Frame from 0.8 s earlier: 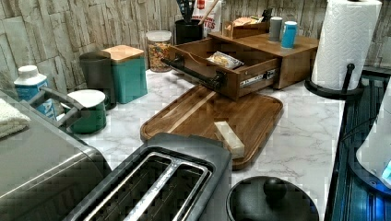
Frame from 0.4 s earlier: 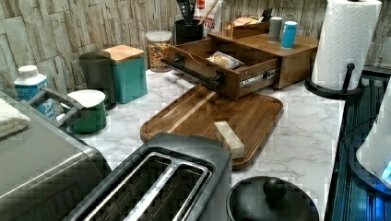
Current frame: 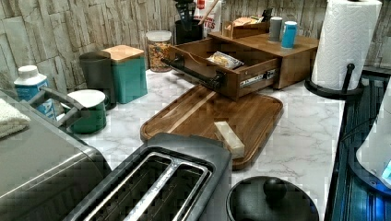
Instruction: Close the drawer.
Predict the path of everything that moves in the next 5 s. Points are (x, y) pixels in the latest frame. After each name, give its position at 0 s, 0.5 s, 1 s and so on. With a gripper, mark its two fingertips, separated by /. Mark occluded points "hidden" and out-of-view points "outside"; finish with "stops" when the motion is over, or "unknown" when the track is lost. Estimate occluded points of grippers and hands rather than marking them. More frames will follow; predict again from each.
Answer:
wooden drawer with black handle: (222, 67) (222, 67) (222, 67) (222, 67) (222, 67) (222, 67) (222, 67) (224, 66) (232, 63) (244, 59) (257, 55)
black robot gripper: (186, 31)/(189, 30) (182, 47)/(186, 47) (182, 70)/(186, 69) (174, 77)/(177, 75) (160, 73)/(164, 71) (163, 75)/(167, 74) (169, 78)/(172, 76) (182, 79)/(186, 78) (193, 74)/(197, 73) (207, 68)/(211, 68) (221, 64)/(225, 63)

